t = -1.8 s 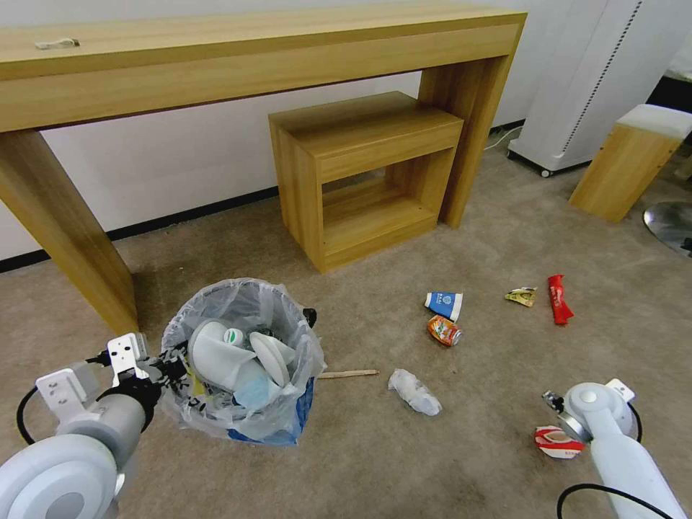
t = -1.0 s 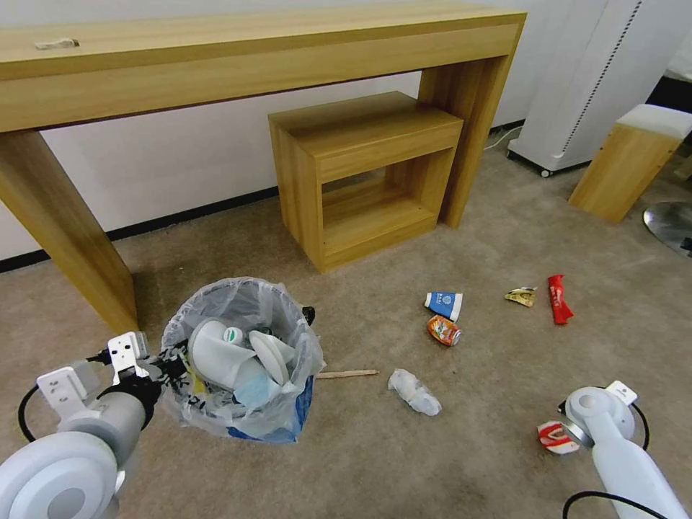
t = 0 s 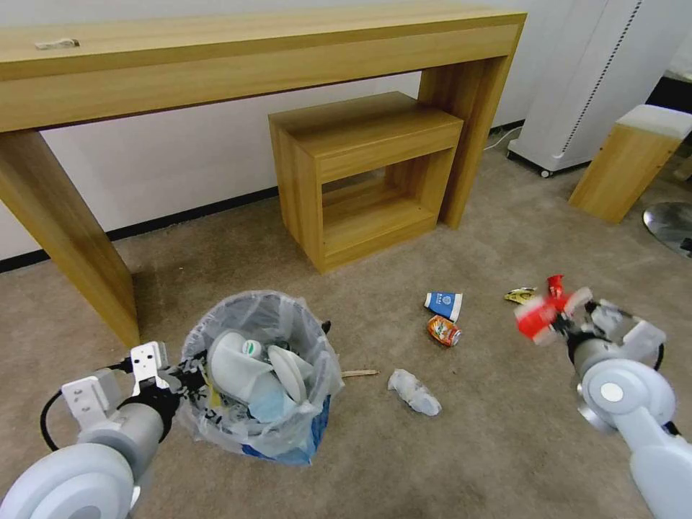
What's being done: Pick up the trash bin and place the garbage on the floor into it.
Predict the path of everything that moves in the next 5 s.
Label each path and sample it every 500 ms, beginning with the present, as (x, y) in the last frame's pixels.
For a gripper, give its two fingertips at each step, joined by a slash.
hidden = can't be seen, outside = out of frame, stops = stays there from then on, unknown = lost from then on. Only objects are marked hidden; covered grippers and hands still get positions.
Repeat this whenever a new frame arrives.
blue trash bin with plastic liner: (261, 377) (275, 397) (289, 414) (300, 414) (305, 415) (311, 416) (309, 414) (304, 408) (275, 384) (236, 376) (202, 367)
red crushed paper cup: (551, 316) (443, 264) (385, 264) (338, 311) (321, 341) (315, 341) (301, 348) (295, 375) (275, 384) (237, 377) (204, 370)
robot's left gripper: (206, 356)/(207, 356) (222, 368)/(222, 368) (242, 376)/(242, 376) (252, 373)/(252, 373) (258, 369)/(258, 369) (261, 372)/(262, 372) (261, 371)/(261, 371) (260, 371)/(261, 371) (206, 350)/(207, 350) (143, 355)/(143, 355) (140, 350)/(140, 350)
robot's right gripper: (556, 304)/(556, 304) (452, 252)/(452, 252) (389, 270)/(389, 270) (347, 315)/(347, 315) (335, 341)/(335, 341) (323, 333)/(323, 334) (317, 344)/(317, 345) (324, 323)/(323, 360) (427, 225)/(388, 250) (497, 260)/(450, 272) (522, 290)/(473, 297)

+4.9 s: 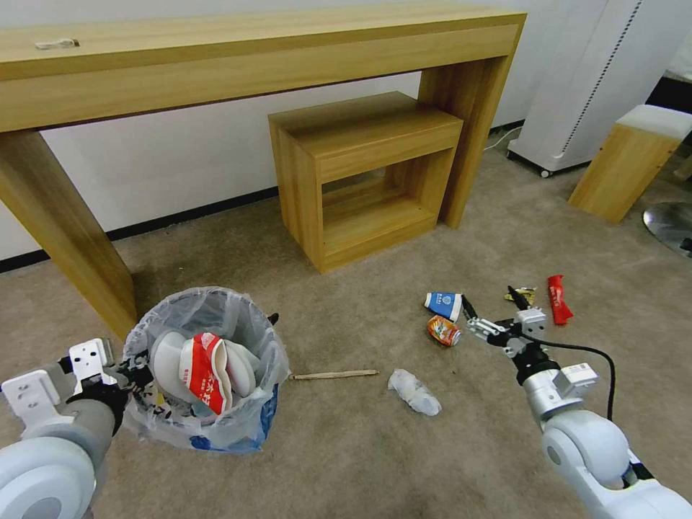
blue trash bin with plastic liner: (205, 370) (188, 358) (180, 353) (179, 353) (180, 353) (183, 353) (189, 353) (191, 352) (193, 351) (194, 352) (199, 354)
red crushed paper cup: (206, 372) (192, 362) (183, 357) (182, 357) (183, 357) (186, 357) (191, 356) (193, 356) (194, 355) (196, 356) (202, 357)
crumpled white plastic bag: (414, 392) (414, 392) (414, 408) (419, 439) (419, 441) (419, 441) (419, 441) (419, 441) (419, 441) (419, 441) (418, 431)
wooden stick: (334, 375) (334, 375) (331, 389) (330, 416) stops
robot's left gripper: (144, 353)/(144, 353) (130, 347)/(130, 346) (116, 344)/(117, 344) (117, 344)/(117, 343) (120, 344)/(120, 344) (119, 344)/(120, 344) (128, 343)/(129, 343) (128, 342)/(129, 342) (133, 342)/(133, 341) (134, 343)/(134, 343) (139, 343)/(140, 343)
robot's right gripper: (515, 289)/(467, 297) (514, 297)/(467, 303) (503, 297)/(457, 304) (499, 298)/(453, 307) (466, 353)/(430, 371) (457, 386)/(430, 416) (449, 402)/(426, 433) (439, 411)/(420, 447) (437, 421)/(419, 458) (434, 424)/(417, 456) (432, 434)/(423, 451)

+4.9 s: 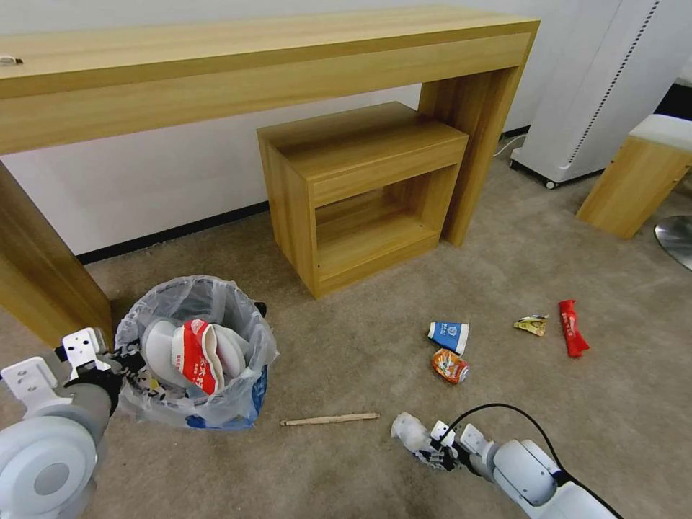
blue trash bin with plastic liner: (197, 353) (210, 359) (223, 365) (247, 380) (274, 396) (295, 409) (296, 408) (292, 404) (258, 387) (216, 369) (206, 360)
red crushed paper cup: (199, 356) (212, 362) (225, 369) (248, 381) (273, 396) (294, 407) (297, 404) (294, 399) (263, 385) (223, 370) (214, 361)
crumpled white plastic bag: (419, 440) (412, 395) (404, 350) (368, 339) (326, 338) (290, 342) (282, 372) (269, 394) (235, 382) (193, 369) (181, 360)
robot's left gripper: (138, 343)/(138, 343) (141, 343)/(141, 343) (166, 348)/(166, 348) (214, 364)/(214, 364) (247, 376)/(247, 376) (246, 373)/(247, 373) (250, 372)/(250, 372) (247, 370)/(247, 370) (205, 359)/(206, 359) (158, 347)/(159, 347) (150, 340)/(150, 340)
robot's right gripper: (434, 431)/(422, 453) (422, 434)/(422, 435) (410, 358)/(410, 358) (362, 326)/(362, 327) (313, 338)/(313, 338) (302, 352)/(302, 355) (313, 333)/(307, 368) (334, 309)/(323, 369) (377, 280)/(347, 318) (390, 312)/(359, 342) (383, 344)/(358, 377)

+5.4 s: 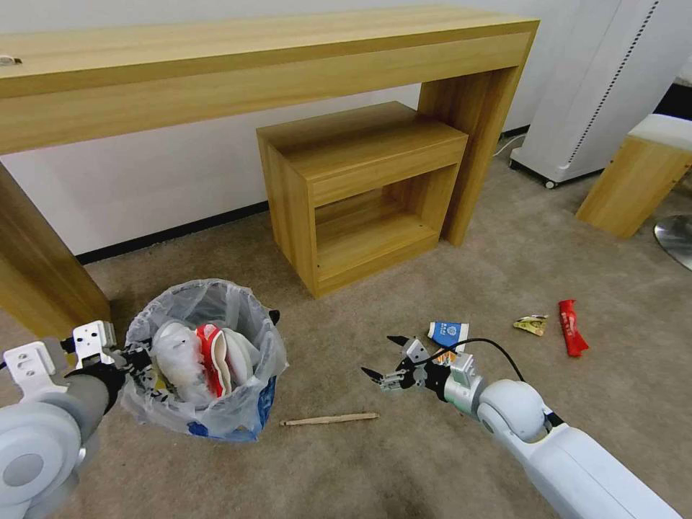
blue trash bin with plastic liner: (205, 360) (211, 363) (211, 360) (213, 357) (216, 357) stops
red crushed paper cup: (212, 361) (218, 364) (218, 361) (220, 359) (224, 358) stops
crumpled white plastic bag: (180, 361) (187, 364) (186, 362) (188, 360) (191, 359) stops
robot's right gripper: (389, 339)/(364, 370) (383, 347)/(361, 381) (357, 360)/(346, 400) (353, 371)/(341, 409) (352, 384)/(340, 422) (357, 390)/(352, 431) (357, 392)/(357, 430) (348, 397)/(349, 429) (348, 406)/(349, 436) (350, 414)/(351, 434) (357, 411)/(357, 430)

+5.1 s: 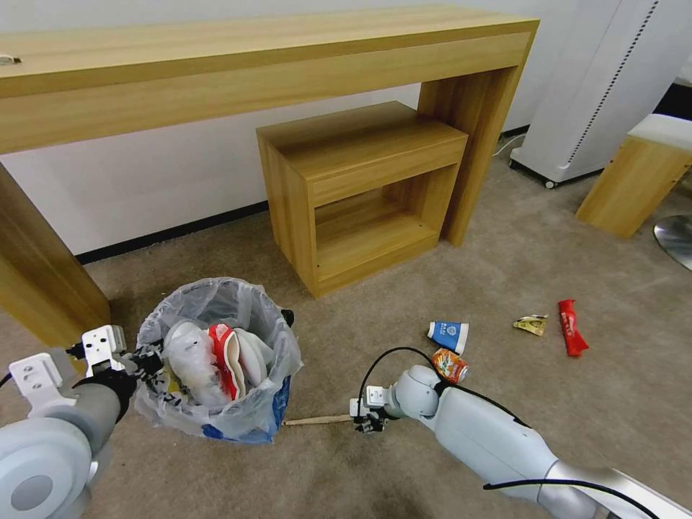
blue trash bin with plastic liner: (220, 360) (220, 360) (220, 360) (220, 360) (220, 362) (228, 362) (239, 362) (239, 362) (228, 356) (240, 368) (254, 379)
red crushed paper cup: (227, 362) (228, 361) (228, 361) (228, 361) (229, 363) (237, 365) (249, 368) (248, 368) (237, 361) (249, 372) (262, 385)
crumpled white plastic bag: (194, 362) (195, 362) (195, 362) (195, 362) (195, 364) (205, 367) (218, 370) (216, 367) (204, 361) (216, 371) (230, 383)
wooden stick: (330, 418) (330, 418) (330, 418) (331, 413) (333, 384) (330, 326) (333, 287) (342, 291) (357, 313) (333, 264) (296, 215)
robot's left gripper: (161, 343)/(161, 343) (162, 343)/(163, 343) (163, 343)/(163, 343) (163, 343)/(163, 343) (163, 344)/(164, 344) (175, 347)/(176, 347) (189, 347)/(189, 347) (187, 350)/(187, 350) (177, 338)/(178, 338) (189, 351)/(189, 351) (203, 356)/(203, 355)
robot's right gripper: (358, 411)/(359, 429) (357, 415)/(358, 429) (360, 414)/(360, 423) (360, 413)/(360, 413) (361, 390)/(361, 391) (349, 330)/(349, 330) (359, 299)/(359, 299) (370, 297)/(370, 297) (379, 329)/(379, 329) (358, 288)/(358, 288) (317, 245)/(317, 245)

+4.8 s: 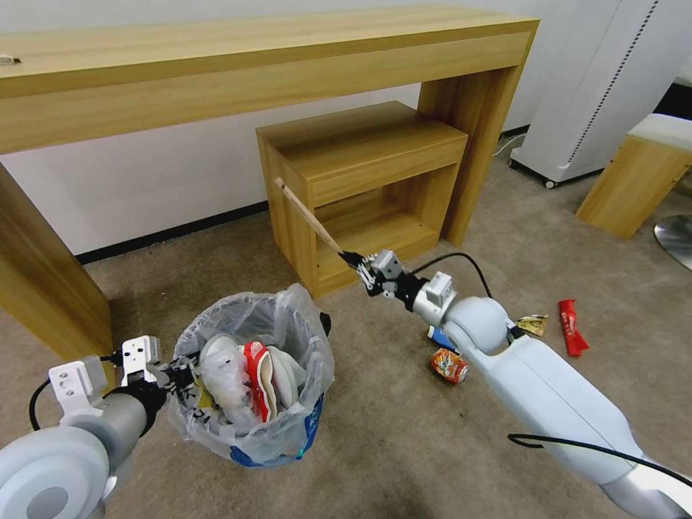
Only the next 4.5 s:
blue trash bin with plastic liner: (252, 377) (257, 381) (259, 375) (261, 367) (260, 364) (251, 363) (243, 362) (224, 359) (220, 354) (225, 352)
red crushed paper cup: (259, 382) (265, 389) (265, 382) (266, 375) (266, 372) (258, 371) (250, 370) (232, 368) stops
crumpled white plastic bag: (227, 379) (235, 389) (237, 383) (238, 379) (236, 375) (229, 375) (222, 375) (205, 373) (201, 369) (205, 367)
wooden stick: (314, 223) (270, 202) (239, 228) (231, 257) (235, 271) (247, 300) (258, 329) (245, 332) (243, 326) (249, 325)
robot's left gripper: (198, 356)/(198, 356) (208, 359)/(209, 359) (209, 354)/(209, 354) (209, 348)/(209, 348) (211, 344)/(212, 343) (212, 342)/(212, 342) (196, 344)/(197, 344) (161, 343)/(161, 343) (166, 340)/(166, 340) (169, 339)/(169, 339)
robot's right gripper: (339, 251)/(339, 252) (294, 245)/(294, 245) (271, 275)/(270, 276) (268, 293)/(267, 293) (269, 301)/(268, 303) (278, 287)/(267, 320) (319, 253)/(294, 300) (455, 213)/(413, 230) (546, 226)/(492, 236) (582, 252)/(522, 257)

